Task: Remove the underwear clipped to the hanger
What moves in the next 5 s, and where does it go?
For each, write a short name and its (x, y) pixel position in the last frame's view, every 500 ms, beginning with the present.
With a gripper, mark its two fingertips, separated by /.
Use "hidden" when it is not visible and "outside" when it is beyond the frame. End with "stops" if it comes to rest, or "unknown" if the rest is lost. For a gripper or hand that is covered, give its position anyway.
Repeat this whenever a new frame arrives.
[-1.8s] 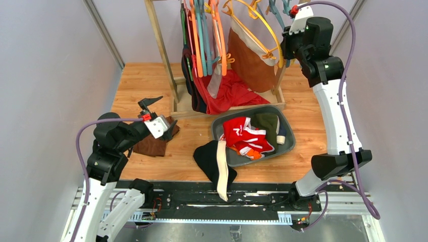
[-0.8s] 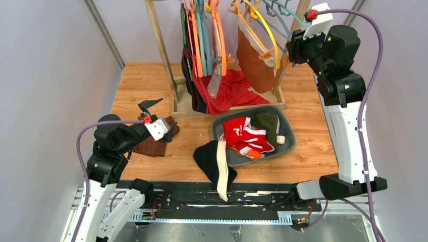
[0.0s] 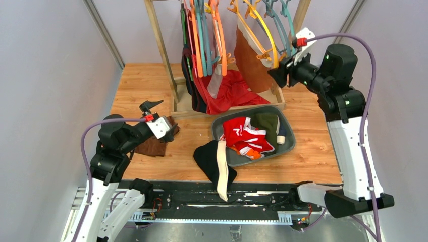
black underwear with cream waistband: (215, 164) (215, 164) (215, 164) (214, 164) (216, 161) (223, 157) (230, 153) (235, 150) stops
robot's left gripper: (164, 101)/(178, 123) (159, 98)/(176, 115) (152, 98)/(170, 111) (152, 100)/(171, 113) (152, 100)/(171, 113) (152, 100)/(171, 113) (152, 99)/(171, 113) (153, 99)/(171, 113) (152, 99)/(171, 113) (151, 99)/(170, 113) (147, 98)/(167, 109)
robot's right gripper: (268, 70)/(278, 62) (240, 133)/(242, 119) (228, 186)/(221, 174) (225, 185)/(220, 177) (217, 173)/(217, 173) (225, 138)/(225, 137) (243, 127)/(243, 127) (239, 139)/(239, 139) (236, 146)/(237, 143) (241, 139)/(245, 125) (244, 116)/(251, 100)

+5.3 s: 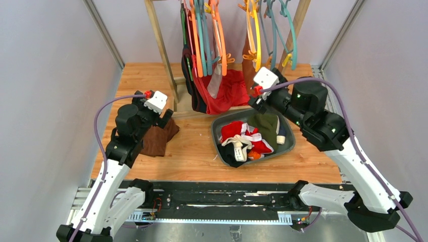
rust-brown underwear with white waistband: (251, 65) (251, 65) (251, 65) (250, 63) (246, 60) (250, 68) (255, 67) (257, 63) (262, 61) (271, 78) (279, 103)
yellow clip hanger: (254, 31) (254, 31) (254, 31) (251, 31) (243, 29) (247, 32) (251, 32) (255, 28) (265, 27) (271, 39) (280, 67)
robot's left gripper: (146, 97)/(166, 109) (147, 98)/(167, 110) (147, 98)/(167, 110) (149, 98)/(169, 111) (149, 99)/(169, 111) (149, 99)/(169, 111) (149, 99)/(169, 111) (149, 99)/(169, 111) (149, 99)/(169, 112) (150, 98)/(169, 112) (158, 102)/(175, 119)
robot's right gripper: (249, 94)/(262, 77) (251, 63)/(267, 49) (252, 44)/(265, 35) (252, 43)/(260, 39) (256, 37)/(258, 37) (268, 34)/(270, 33) (274, 34)/(276, 33) (273, 30)/(276, 29) (286, 26)/(288, 25) (295, 48)/(298, 47) (307, 80)/(310, 79)

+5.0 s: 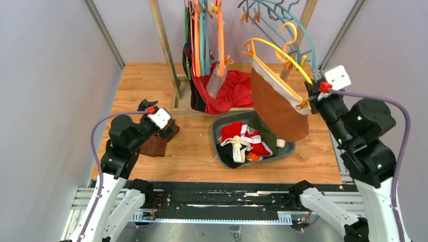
rust-brown underwear with white waistband: (279, 104) (260, 116) (240, 128) (223, 136) (212, 136) (206, 134) (209, 136) (209, 137) stops
yellow clip hanger: (280, 67) (258, 79) (233, 91) (212, 102) (198, 109) (192, 108) (196, 109) (198, 111) stops
robot's left gripper: (158, 102)/(175, 119) (172, 116)/(180, 138) (168, 120)/(174, 144) (149, 116)/(159, 141) (144, 117)/(154, 142) (138, 119)/(148, 144) (147, 122)/(152, 144) (152, 120)/(156, 139) (154, 122)/(157, 139) (156, 124)/(158, 140) (158, 125)/(159, 137)
robot's right gripper: (307, 80)/(310, 79) (305, 109)/(307, 107) (271, 116)/(272, 114) (242, 96)/(243, 94) (226, 101)/(227, 99) (218, 98)/(219, 96) (220, 101)/(220, 99) (220, 102)/(221, 100) stops

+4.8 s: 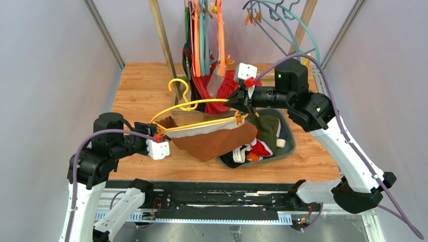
rust-brown underwear with white waistband: (211, 138) (213, 140) (232, 142) (232, 145) (233, 148) (233, 149) (232, 151) (227, 140) (213, 122) (212, 145) (212, 151)
yellow clip hanger: (200, 112) (199, 113) (199, 114) (205, 117) (211, 126) (209, 130) (206, 129) (187, 116) (169, 100) (183, 117) (187, 124)
robot's left gripper: (157, 125)/(159, 138) (159, 128)/(160, 135) (158, 123)/(160, 141) (160, 116)/(168, 141) (173, 113)/(181, 133) (181, 125)/(184, 135) (179, 133)/(179, 134) (154, 117)/(154, 118) (129, 104)/(130, 105) (154, 120)/(154, 121) (160, 125)/(160, 126)
robot's right gripper: (223, 103)/(223, 101) (223, 104)/(223, 102) (222, 105)/(223, 103) (229, 109)/(229, 106) (233, 118)/(234, 116) (233, 120)/(233, 118) (232, 121)/(233, 117) (237, 120)/(239, 101) (241, 121)/(243, 102) (233, 129)/(233, 111) (230, 139)/(226, 123)

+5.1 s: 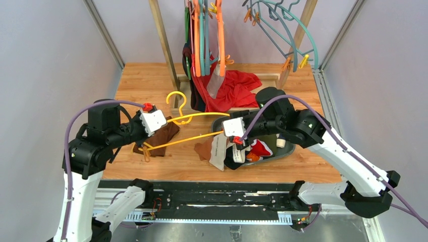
rust-brown underwear with white waistband: (212, 151) (212, 151) (212, 152) (212, 152) (212, 152) (214, 152) (226, 151) stops
yellow clip hanger: (187, 125) (188, 125) (189, 126) (189, 126) (187, 124) (187, 123) (190, 121) (190, 122) (192, 126) (193, 132) (196, 135)
robot's right gripper: (229, 138)/(226, 123) (229, 138)/(226, 126) (228, 137)/(227, 130) (228, 136)/(227, 130) (228, 135)/(227, 129) (228, 135)/(227, 128) (231, 131)/(230, 125) (232, 135)/(230, 122) (233, 139)/(231, 119) (224, 131)/(225, 115) (221, 134)/(221, 130)

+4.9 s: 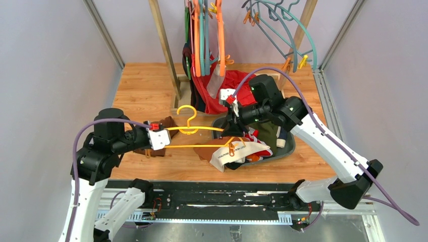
yellow clip hanger: (195, 135) (199, 133) (218, 124) (247, 117) (265, 106) (269, 68) (268, 36) (265, 23) (263, 21) (262, 24) (260, 27)
robot's left gripper: (166, 128)/(166, 129) (168, 126)/(168, 128) (161, 110)/(171, 133) (157, 106)/(170, 128) (157, 105)/(170, 127) (157, 105)/(170, 127) (157, 105)/(170, 127) (157, 106)/(171, 127) (157, 106)/(171, 128) (159, 108)/(172, 130) (163, 113)/(175, 134)
robot's right gripper: (221, 135)/(221, 129) (223, 134)/(223, 132) (245, 127)/(246, 125) (273, 132)/(274, 130) (287, 121)/(288, 120) (290, 87)/(292, 86) (286, 53)/(288, 52) (279, 38)/(281, 37) (273, 37)/(275, 36) (271, 40)/(273, 39) (269, 51)/(285, 42)

